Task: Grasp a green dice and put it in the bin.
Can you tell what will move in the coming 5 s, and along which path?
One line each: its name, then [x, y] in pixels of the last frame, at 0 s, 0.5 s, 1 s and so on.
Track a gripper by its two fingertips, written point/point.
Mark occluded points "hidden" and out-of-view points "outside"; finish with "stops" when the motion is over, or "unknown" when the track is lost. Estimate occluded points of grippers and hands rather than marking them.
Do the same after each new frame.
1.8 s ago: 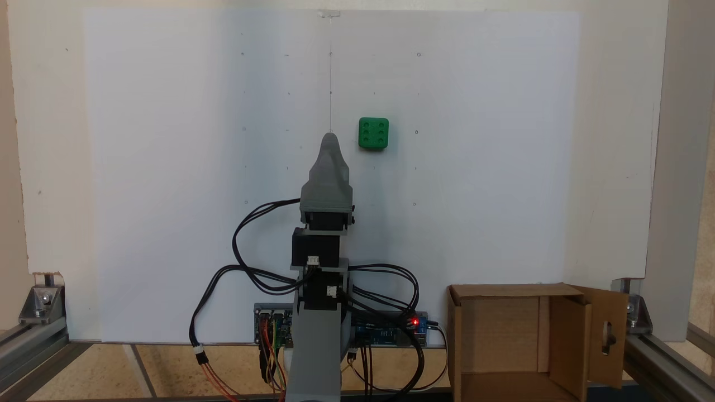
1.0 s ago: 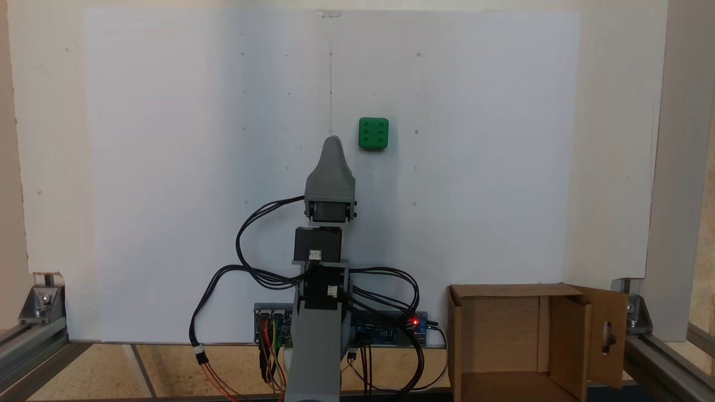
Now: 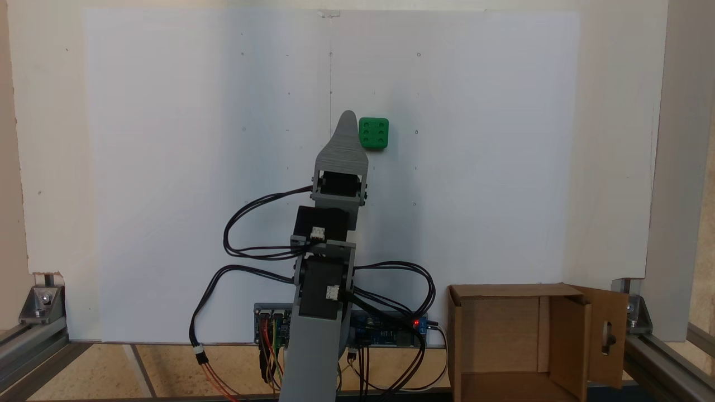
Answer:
gripper: [350, 105]/[345, 135] [378, 102]/[363, 145] [375, 97]/[368, 142] [371, 98]/[370, 143] [377, 100]/[374, 145] [378, 107]/[374, 152] [382, 105]/[373, 150] [377, 103]/[370, 146] [377, 99]/[370, 142] stops

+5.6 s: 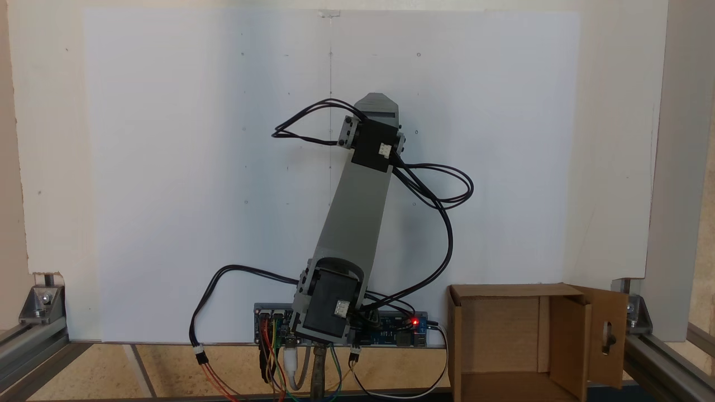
green dice: hidden hidden hidden hidden hidden [489, 263] [525, 341] [517, 335] [509, 326] stops
gripper: [377, 97]/[373, 138] [382, 96]/[377, 138] [381, 108]/[378, 137] [379, 115]/[377, 137] [385, 140]/[381, 164] [546, 264]/[520, 273] [564, 364]/[537, 364] [576, 360]/[543, 360] [642, 341]/[579, 336] [469, 96]/[437, 137] [321, 108]/[324, 148]

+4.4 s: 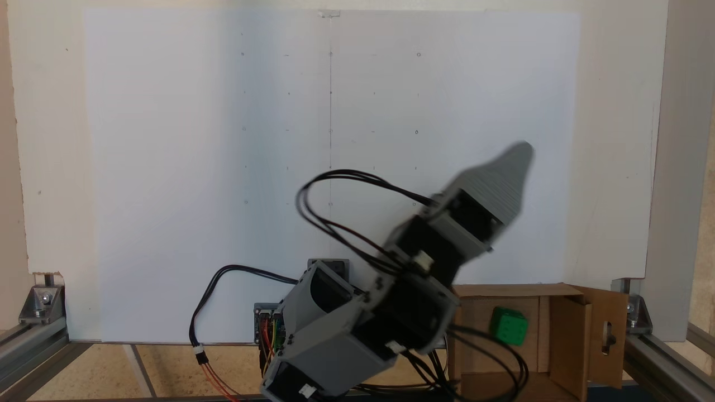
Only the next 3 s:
gripper: [533, 134]/[487, 164] [317, 91]/[320, 136] [336, 123]/[335, 155] [334, 115]/[336, 133] [318, 139]/[323, 130] [319, 145]/[324, 136] [319, 145]/[324, 137]

